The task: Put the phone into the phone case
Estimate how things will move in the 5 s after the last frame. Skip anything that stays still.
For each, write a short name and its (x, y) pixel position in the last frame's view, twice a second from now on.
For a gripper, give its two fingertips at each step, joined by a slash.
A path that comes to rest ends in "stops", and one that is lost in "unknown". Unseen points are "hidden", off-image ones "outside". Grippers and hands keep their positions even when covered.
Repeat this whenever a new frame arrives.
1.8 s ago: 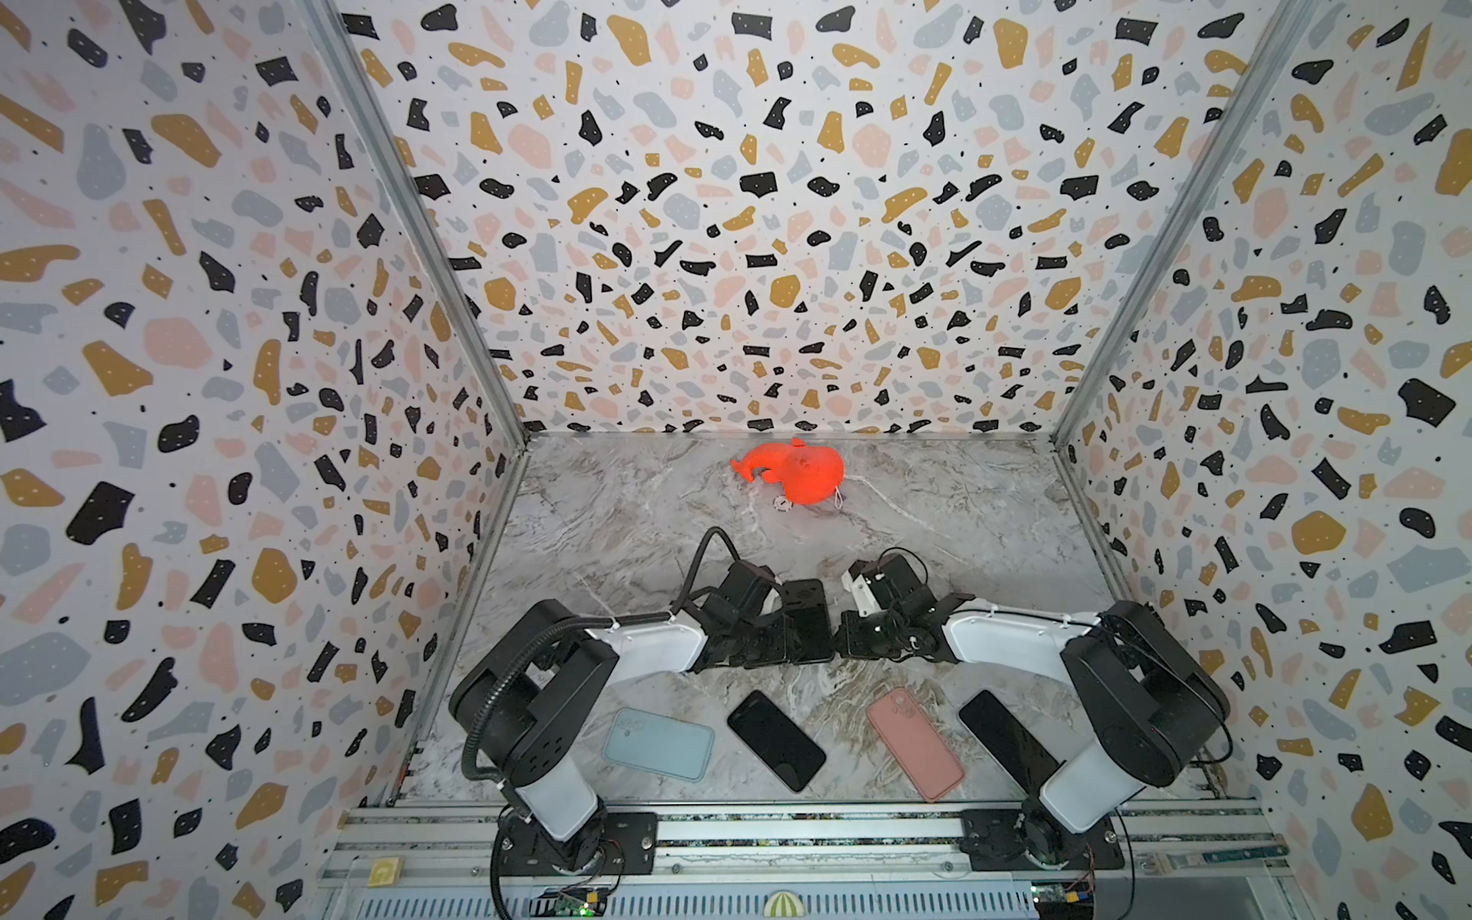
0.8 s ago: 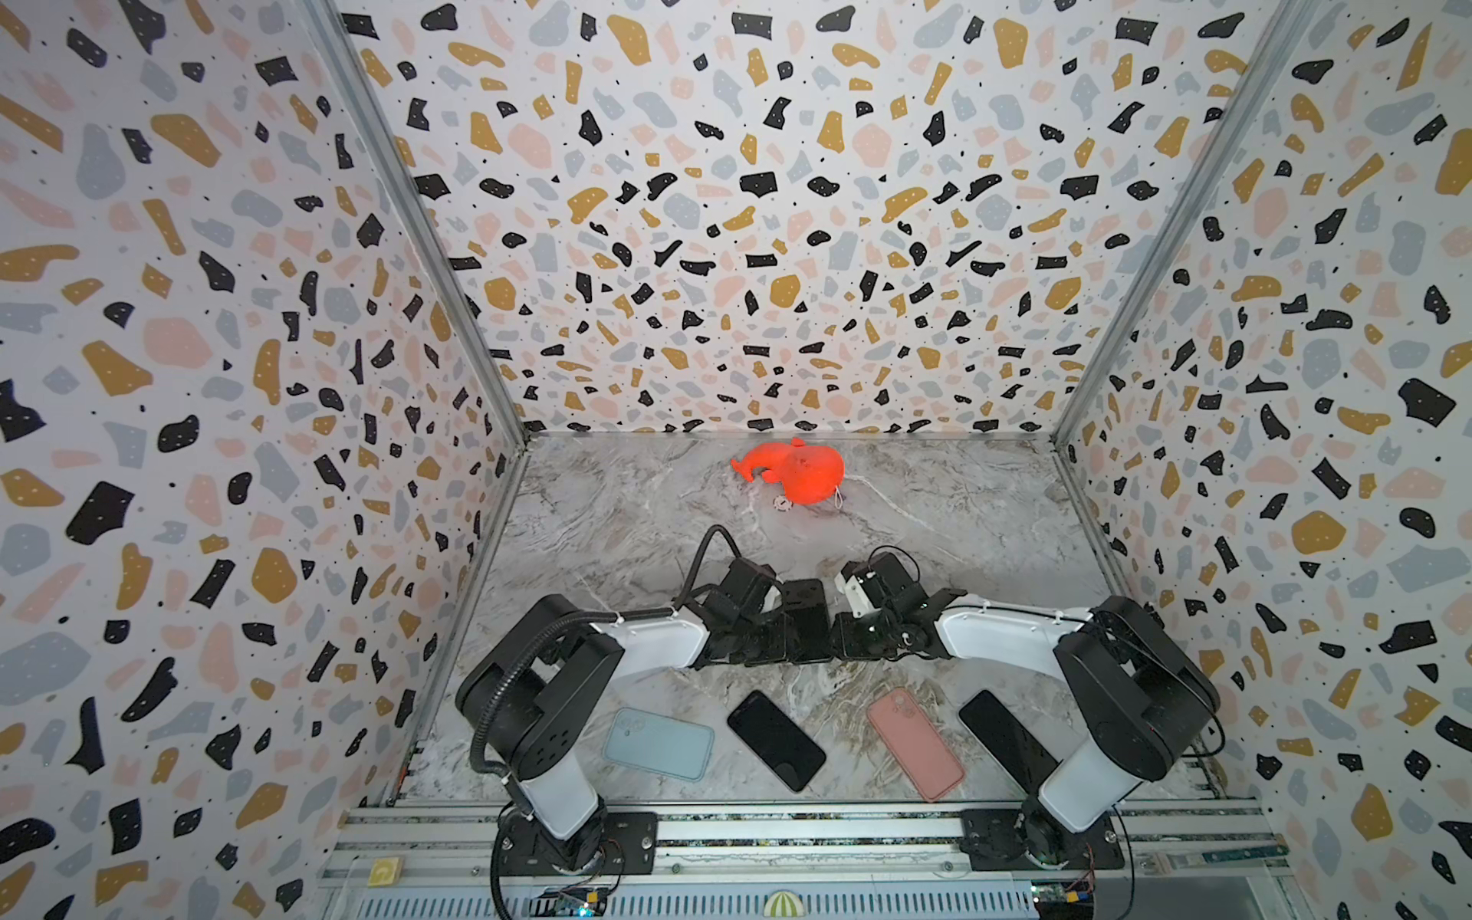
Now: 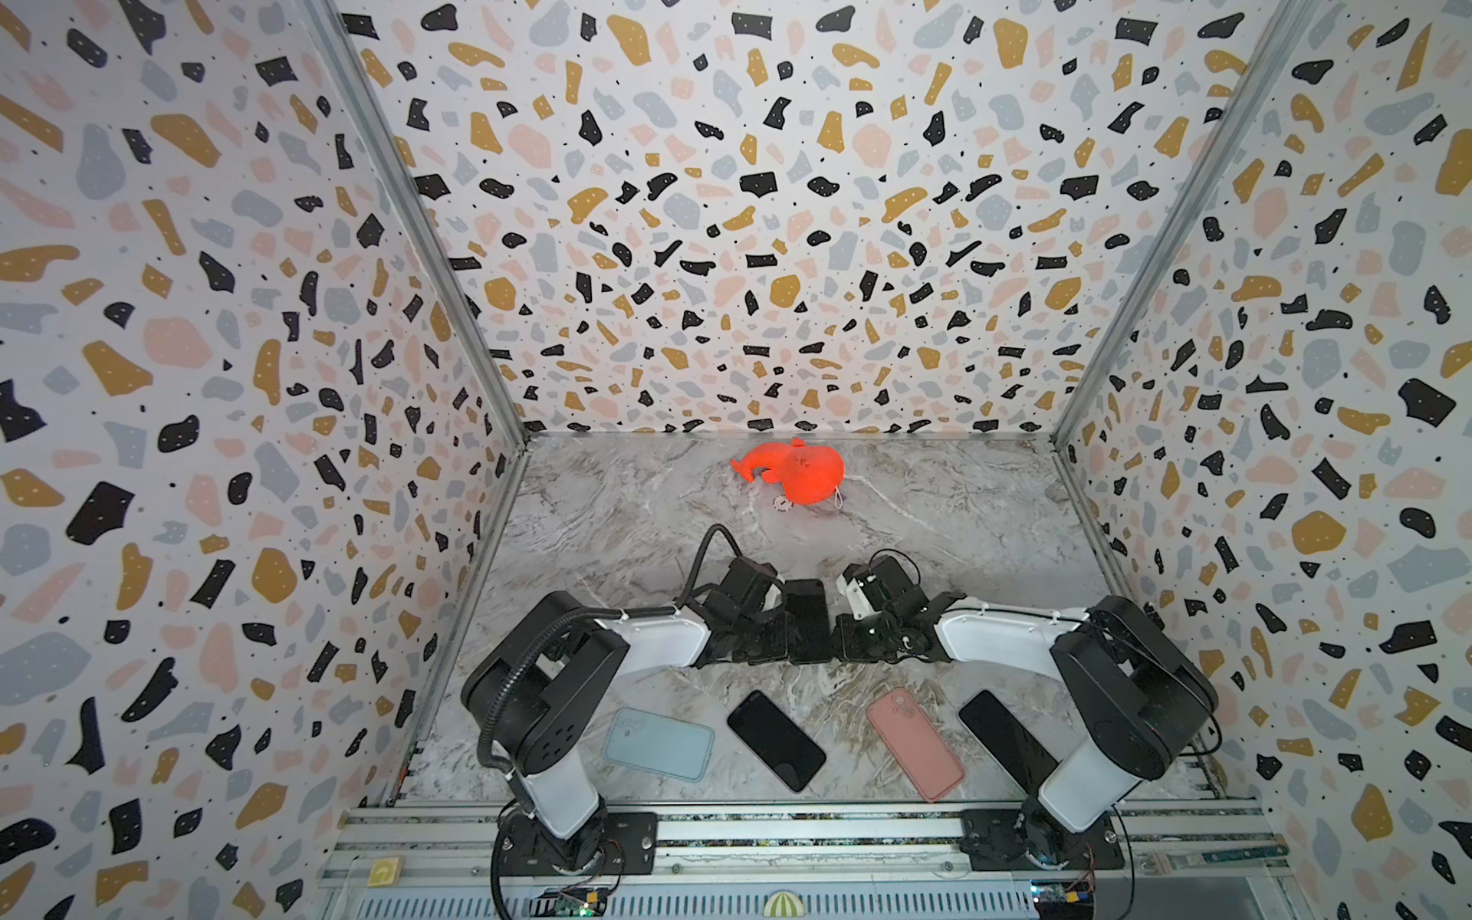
robot's left gripper: (788, 650)/(809, 647) (789, 650)/(804, 647) (788, 650)/(802, 648) (786, 649)/(800, 647) (784, 649)/(799, 647) (769, 642)/(795, 643) (780, 620)/(820, 628) (783, 614)/(832, 626) stops
robot's right gripper: (823, 646)/(829, 647) (825, 646)/(828, 646) (827, 645)/(828, 645) (827, 645)/(827, 645) (824, 646)/(824, 646) (822, 638)/(832, 638) (859, 631)/(877, 631) (860, 631)/(892, 630) stops

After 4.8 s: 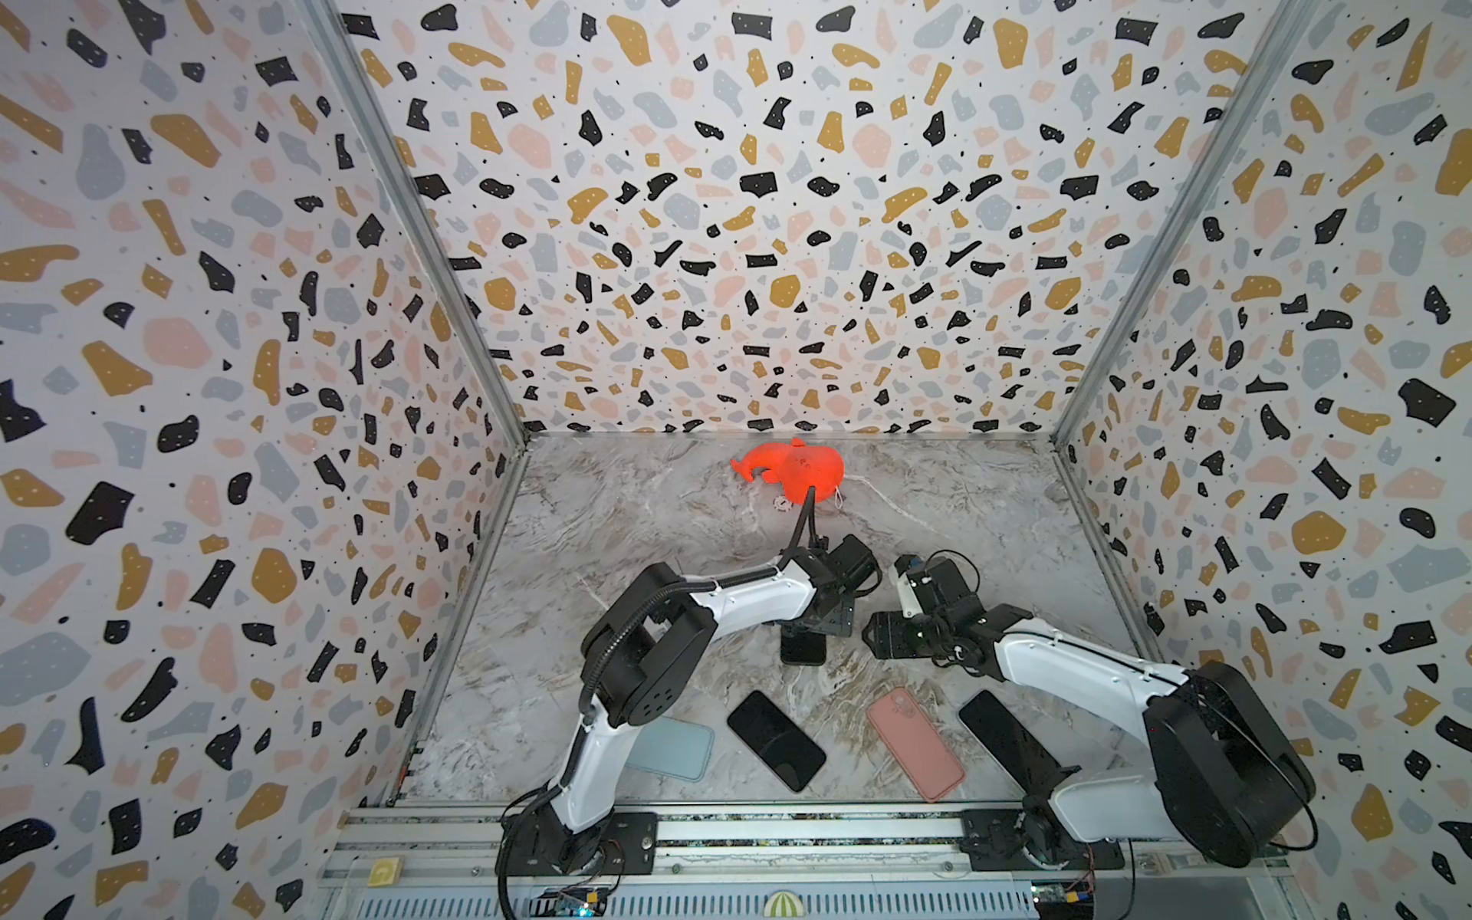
black phone in dark case: (803, 621) (803, 621) (800, 615) (775, 573) (764, 538) stops
robot's left gripper: (781, 610)/(835, 619) (788, 615)/(834, 623) (789, 614)/(829, 619) (756, 550)/(793, 551) (749, 524)/(784, 524) (746, 532)/(781, 533) (744, 535)/(780, 536) (736, 534)/(779, 537) (713, 570)/(764, 573) (674, 635)/(727, 636) (665, 646)/(718, 643)
robot's right gripper: (863, 632)/(897, 631) (861, 628)/(896, 628) (861, 628)/(895, 628) (861, 628)/(895, 627) (860, 626)/(894, 626) (861, 626)/(895, 626) (859, 624)/(893, 624) (858, 620)/(892, 620) (833, 653)/(865, 641) (796, 736)/(827, 705) (769, 759)/(800, 722)

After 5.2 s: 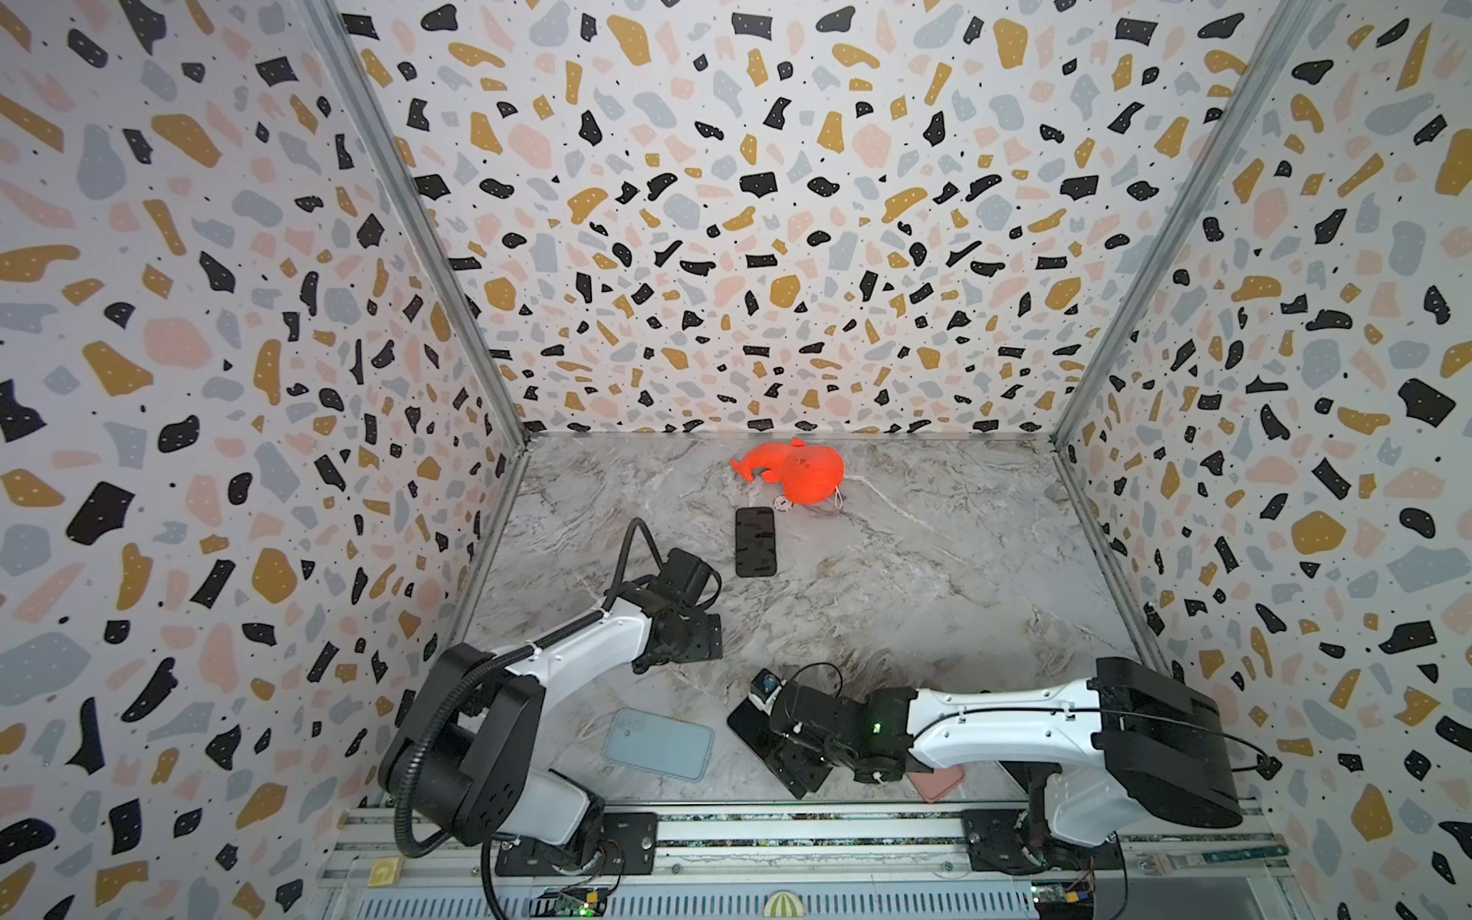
black smartphone: (775, 741) (775, 741) (775, 741) (782, 726) (788, 707) (789, 697) (789, 694) (789, 692) (787, 674) (790, 620) (791, 593)
robot's left gripper: (660, 651)/(712, 645) (656, 647)/(709, 638) (658, 649)/(710, 640) (683, 650)/(729, 640) (720, 659)/(755, 647) (747, 672)/(763, 664) (753, 673)/(760, 670) (759, 664)/(763, 662) (764, 648)/(766, 647) (762, 583)/(763, 581) (752, 564)/(752, 563)
robot's right gripper: (767, 763)/(799, 724) (760, 772)/(798, 727) (761, 767)/(794, 730) (770, 747)/(801, 716) (776, 724)/(808, 698) (774, 716)/(805, 692) (772, 712)/(803, 688) (767, 704)/(803, 678) (782, 660)/(821, 643) (828, 633)/(857, 644) (820, 615)/(832, 635)

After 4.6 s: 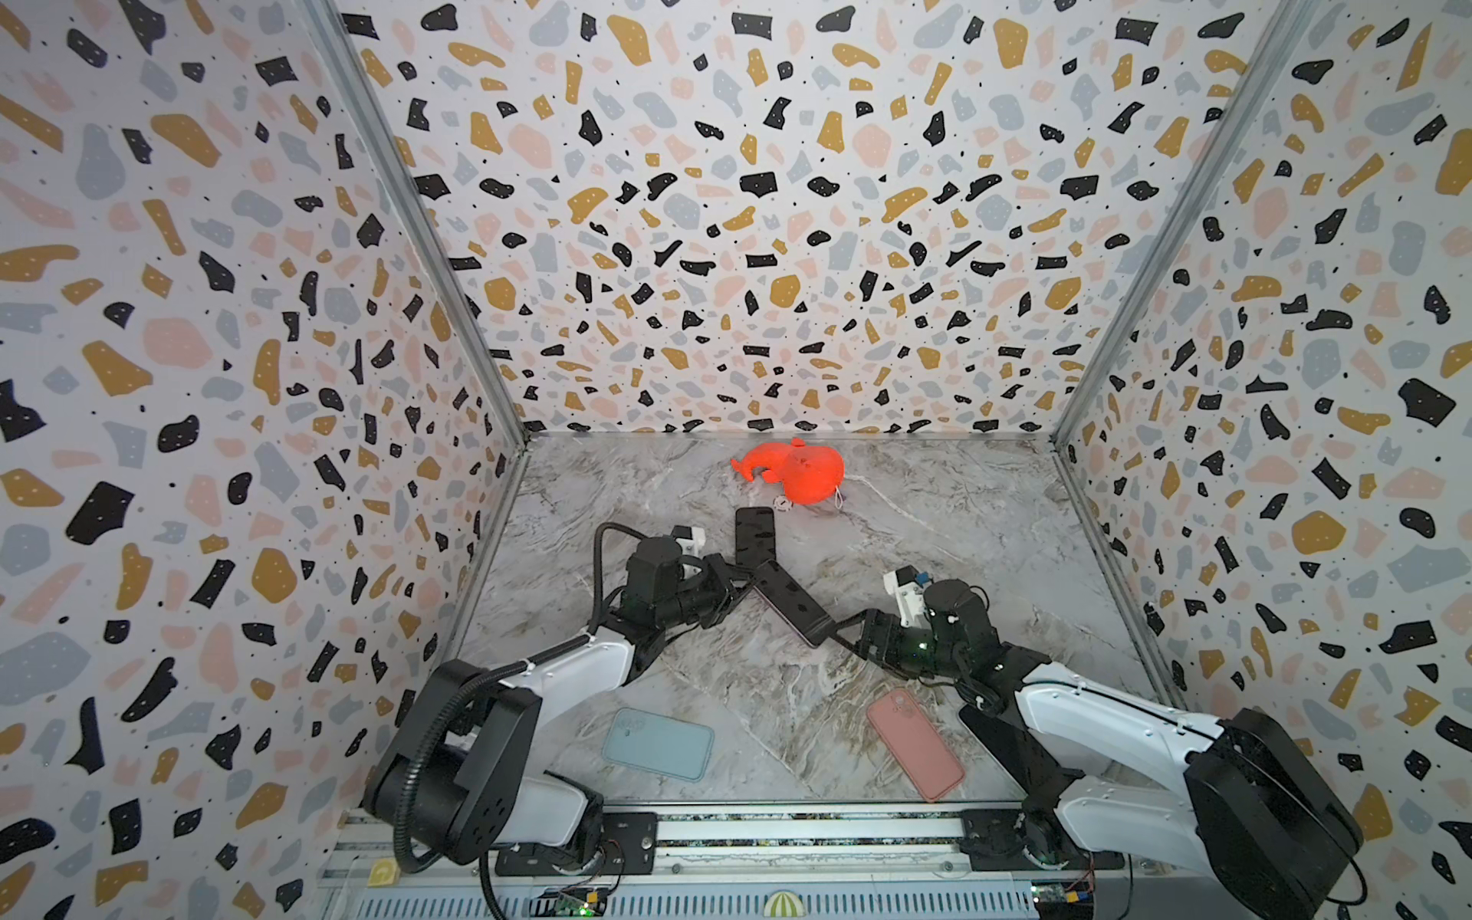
black smartphone: (791, 600) (791, 591) (791, 581) (793, 579) (800, 593) (804, 615) (803, 624) (804, 625) (805, 625) (790, 639) (766, 661)
robot's left gripper: (759, 576)/(760, 574) (751, 565)/(752, 563) (750, 563)/(751, 561) (748, 571)/(750, 566) (712, 622)/(741, 594) (673, 682)/(711, 662) (659, 716)/(697, 697) (667, 738)/(708, 720) (696, 709)/(732, 691) (708, 690)/(743, 672) (627, 669)/(682, 644)
robot's right gripper: (829, 630)/(854, 645) (818, 610)/(828, 630) (819, 593)/(820, 603) (824, 590)/(824, 593) (834, 600)/(835, 603) (832, 619)/(833, 621) (832, 624)/(834, 625) (831, 622)/(833, 624) (831, 624)/(833, 626) (833, 627)/(835, 628) (816, 643)/(818, 643)

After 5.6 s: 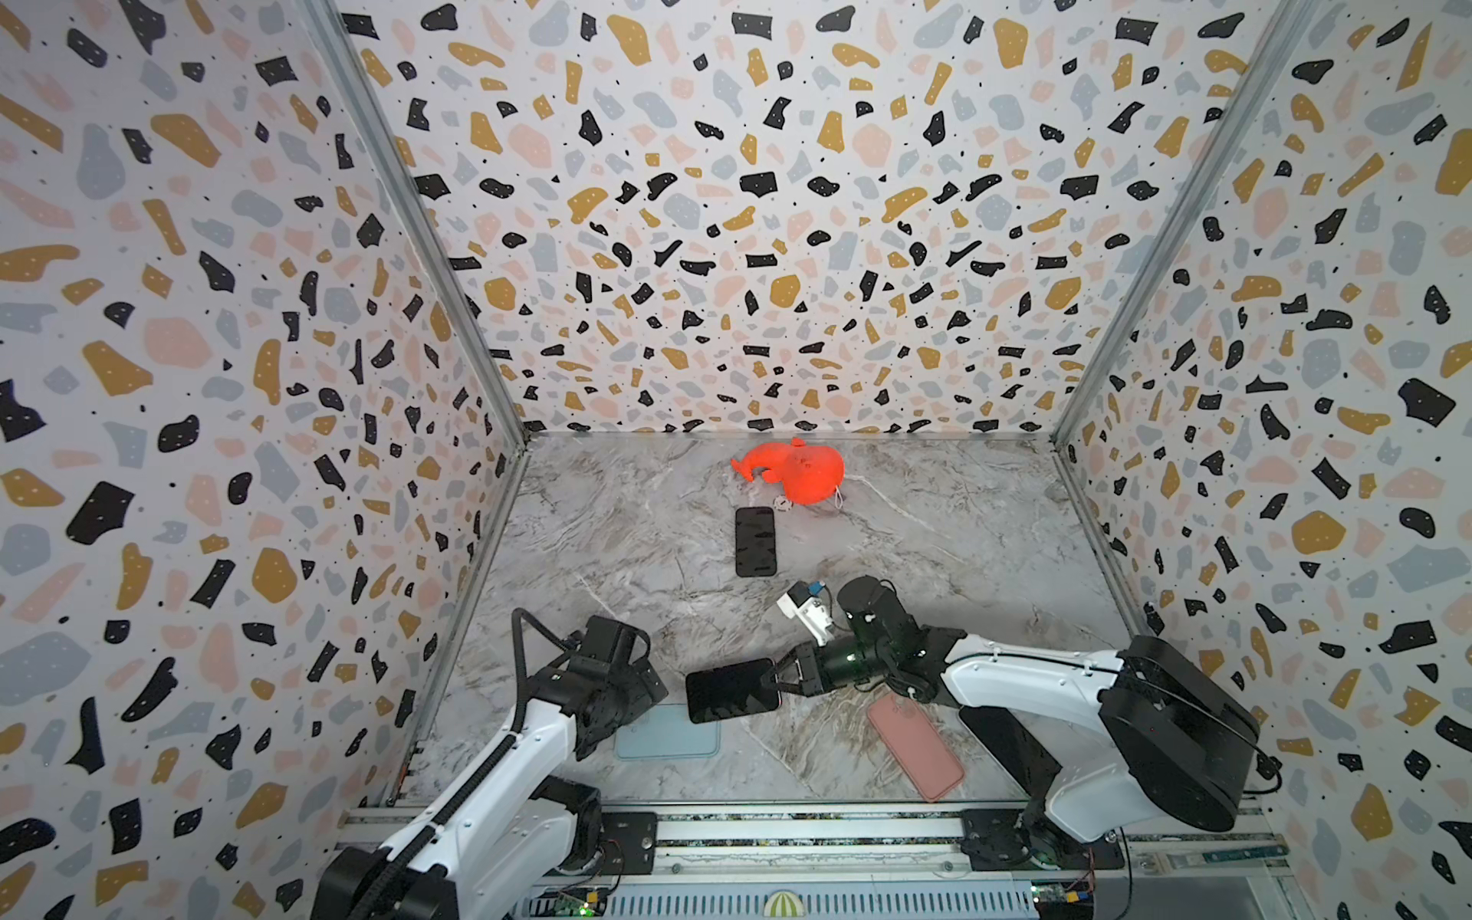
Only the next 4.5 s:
black smartphone: (736, 688) (751, 679) (765, 671) (780, 662) (757, 683) (752, 676) (755, 673) (757, 672) (751, 675) (744, 678)
light blue phone case: (667, 731) (688, 715) (710, 699) (731, 683) stops
robot's left gripper: (599, 726)/(651, 687) (637, 708)/(679, 669) (676, 702)/(715, 668) (682, 693)/(722, 662) (685, 695)/(725, 667) stops
robot's right gripper: (763, 679)/(765, 679) (770, 672)/(773, 671) (806, 634)/(809, 633) (803, 651)/(805, 651) (782, 667)/(784, 667) (777, 658)/(779, 659) (780, 657)/(782, 658) (785, 653)/(787, 654) (781, 658)/(783, 659) (774, 662)/(776, 663)

